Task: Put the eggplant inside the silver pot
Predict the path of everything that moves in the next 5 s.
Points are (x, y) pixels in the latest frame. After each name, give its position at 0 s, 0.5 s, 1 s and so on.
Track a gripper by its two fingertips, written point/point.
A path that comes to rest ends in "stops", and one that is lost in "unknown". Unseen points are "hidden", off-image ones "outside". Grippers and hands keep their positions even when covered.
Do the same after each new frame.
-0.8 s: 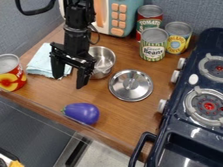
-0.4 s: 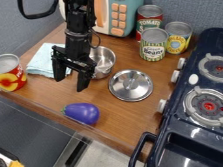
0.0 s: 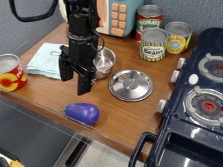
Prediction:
purple eggplant: (82, 113) (82, 113) (82, 113) (82, 113) (86, 111) (88, 105) (85, 99) (90, 79) (95, 58) (97, 43) (85, 52)
black robot gripper: (67, 80)/(83, 94) (69, 81)/(81, 95) (71, 82)/(79, 97) (72, 97)/(79, 116) (73, 103)/(82, 122) (75, 104)/(84, 119) (72, 103)/(81, 115) (78, 83)/(90, 93) (83, 62)/(99, 70) (85, 48)/(104, 54) (74, 55)/(92, 62)

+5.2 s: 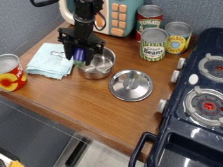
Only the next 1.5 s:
purple eggplant: (80, 55) (82, 57) (85, 59) (87, 61)
black robot gripper: (69, 59)/(87, 65) (69, 59)/(89, 66) (69, 59)/(91, 67) (70, 59)/(92, 68)

